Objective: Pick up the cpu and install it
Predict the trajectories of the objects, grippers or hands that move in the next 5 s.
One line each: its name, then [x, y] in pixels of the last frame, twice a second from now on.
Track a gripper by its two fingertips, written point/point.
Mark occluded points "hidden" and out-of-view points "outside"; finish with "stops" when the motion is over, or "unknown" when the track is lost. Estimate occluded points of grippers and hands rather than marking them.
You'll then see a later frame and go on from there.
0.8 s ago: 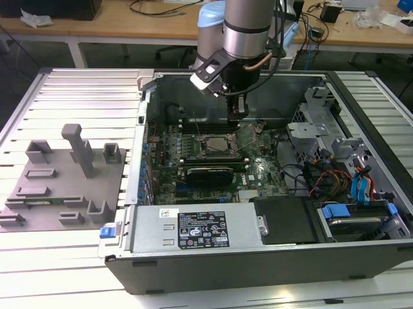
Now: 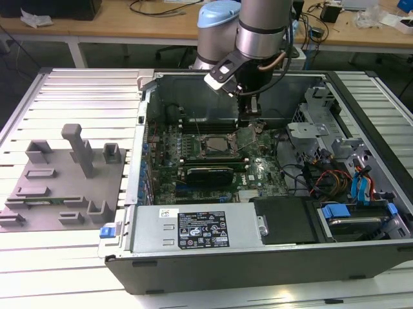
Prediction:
metal CPU socket cover: [245, 137] [245, 137] [245, 137] [245, 137] [245, 137] [245, 137] [244, 136] [243, 135] [242, 134] [240, 133] [237, 132]
gripper: [242, 126]/[242, 126] [249, 126]/[249, 126] [256, 126]/[256, 126] [263, 126]/[263, 125] [265, 126]/[264, 125] [263, 128]/[263, 128] [262, 132]/[262, 131] [259, 133]/[259, 133] [254, 132]/[253, 132] [250, 132]/[250, 132] [245, 132]/[245, 132]

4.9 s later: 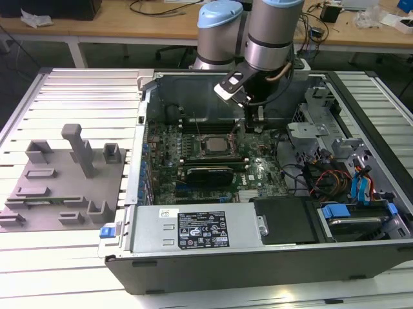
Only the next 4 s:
metal CPU socket cover: [238, 132] [234, 132] [228, 134] [219, 143] stops
gripper: [246, 132]/[246, 132] [241, 132]/[241, 132] [237, 132]/[237, 132] [235, 132]/[235, 132] stops

